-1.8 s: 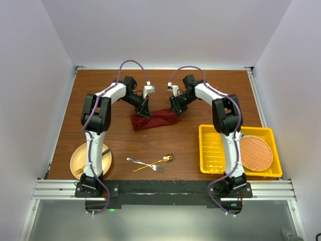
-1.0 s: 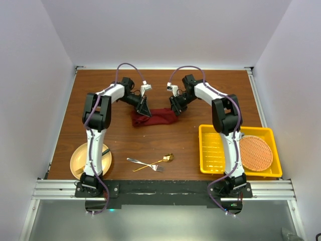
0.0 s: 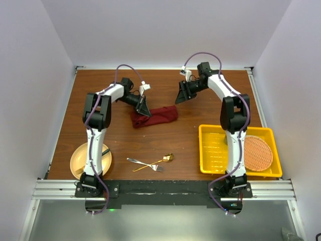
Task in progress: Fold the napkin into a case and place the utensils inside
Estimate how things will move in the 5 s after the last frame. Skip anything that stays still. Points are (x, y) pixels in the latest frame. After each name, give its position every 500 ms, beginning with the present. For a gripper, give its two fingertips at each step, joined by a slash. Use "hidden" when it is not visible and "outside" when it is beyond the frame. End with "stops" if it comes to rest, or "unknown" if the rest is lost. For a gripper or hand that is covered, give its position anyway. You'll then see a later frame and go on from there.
robot's left gripper: (151, 116)/(151, 116) (151, 116)/(151, 116) (150, 116)/(150, 116) (149, 112)/(150, 114) (144, 107)/(148, 114) (145, 117)/(146, 119) (141, 110)/(141, 110) (140, 111)/(143, 114) (136, 104)/(140, 109) (141, 115)/(142, 115) (142, 125)/(142, 125)
robot's right gripper: (175, 103)/(180, 101) (165, 111)/(169, 106) (168, 112)/(169, 110) (169, 114)/(169, 114) (169, 114)/(169, 114) (169, 114)/(169, 114) (169, 114)/(169, 113) (169, 113)/(169, 113) (169, 113)/(169, 113) (169, 114)/(169, 113) (172, 119)/(172, 119)

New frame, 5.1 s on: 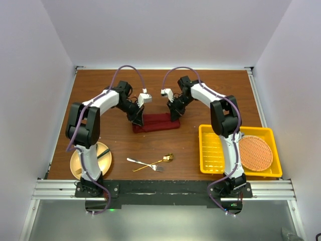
robot's left gripper: (143, 125)/(143, 125) (142, 119)/(142, 119) (132, 113)/(135, 117) (131, 119)/(137, 125) (132, 120)/(134, 121) (128, 116)/(132, 118) (146, 98)/(148, 101) (149, 113)/(150, 113) (149, 117)/(149, 117) (153, 109)/(154, 110) (159, 116)/(159, 116)

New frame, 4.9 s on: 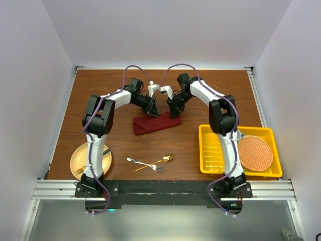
robot's left gripper: (159, 116)/(159, 116) (159, 116)/(159, 116) (155, 111)/(157, 112) (161, 110)/(163, 111) (164, 114)/(166, 115) (167, 117)/(167, 117) (166, 121)/(166, 121) (166, 119)/(166, 119) (165, 123)/(165, 123) stops

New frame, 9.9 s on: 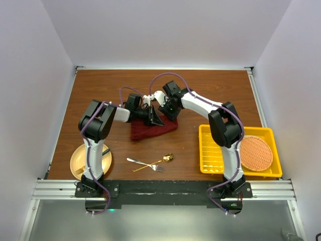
robot's left gripper: (163, 125)/(163, 125) (163, 125)/(163, 125) (163, 125)/(163, 125) (165, 123)/(165, 123) (167, 118)/(167, 118) (165, 119)/(165, 119) (166, 117)/(166, 117) (167, 114)/(167, 114) stops
robot's right gripper: (170, 120)/(171, 116) (169, 119)/(170, 117) (171, 117)/(171, 117) (169, 115)/(169, 115) (170, 116)/(170, 116) (171, 114)/(171, 114) (169, 114)/(169, 114) (171, 114)/(171, 114) (171, 110)/(173, 106) (170, 113)/(173, 108) (172, 112)/(172, 112)

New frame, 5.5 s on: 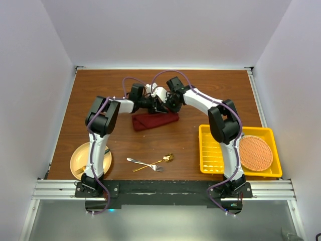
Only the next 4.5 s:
robot's left gripper: (167, 112)/(167, 112) (165, 113)/(165, 113) (165, 113)/(165, 113) (165, 113)/(165, 113) (164, 112)/(165, 111) (152, 115)/(154, 114) (149, 115)/(153, 114) (152, 116)/(153, 115) (153, 113)/(153, 113) (152, 109)/(154, 108)

